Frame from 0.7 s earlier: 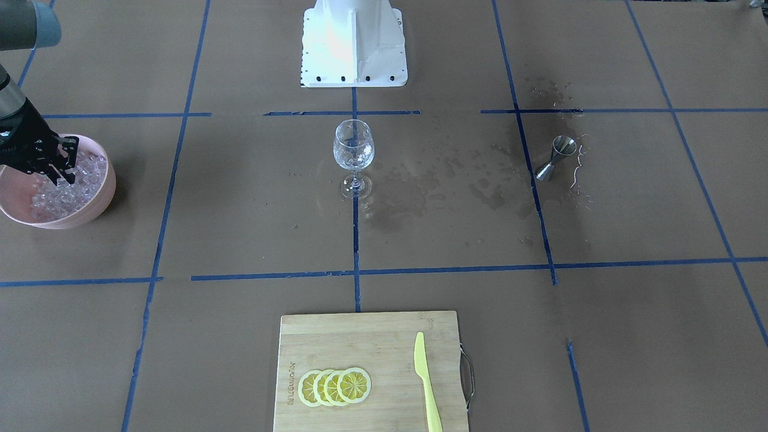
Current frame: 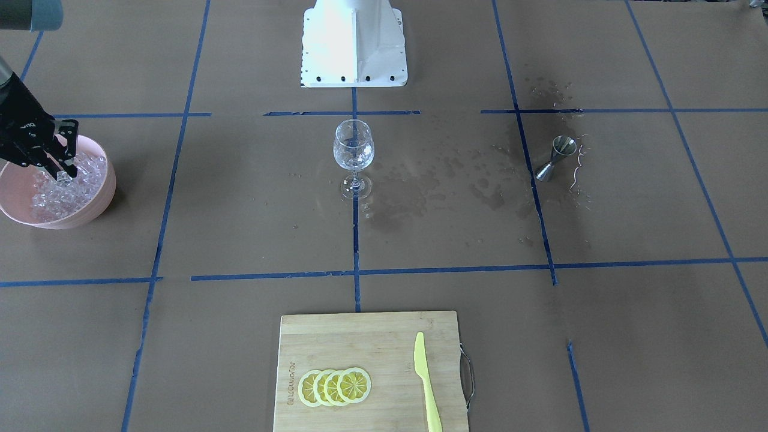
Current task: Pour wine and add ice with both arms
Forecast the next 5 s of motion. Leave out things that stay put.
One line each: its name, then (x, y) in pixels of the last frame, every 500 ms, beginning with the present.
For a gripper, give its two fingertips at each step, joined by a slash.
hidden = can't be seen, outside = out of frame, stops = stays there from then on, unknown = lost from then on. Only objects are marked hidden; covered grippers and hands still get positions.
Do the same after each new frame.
clear ice cube: (66, 178) (151, 163) (240, 147) (317, 131) (333, 128) (349, 125) (352, 139) (354, 151) stops
robot's right gripper: (77, 181)/(66, 183) (140, 174)/(128, 177) (250, 146)/(240, 149) (334, 132)/(323, 134) (362, 127)/(351, 128) (356, 126)/(345, 127) (371, 119)/(333, 123) (350, 126)/(300, 131) (232, 159)/(175, 171) (50, 176)/outside outside

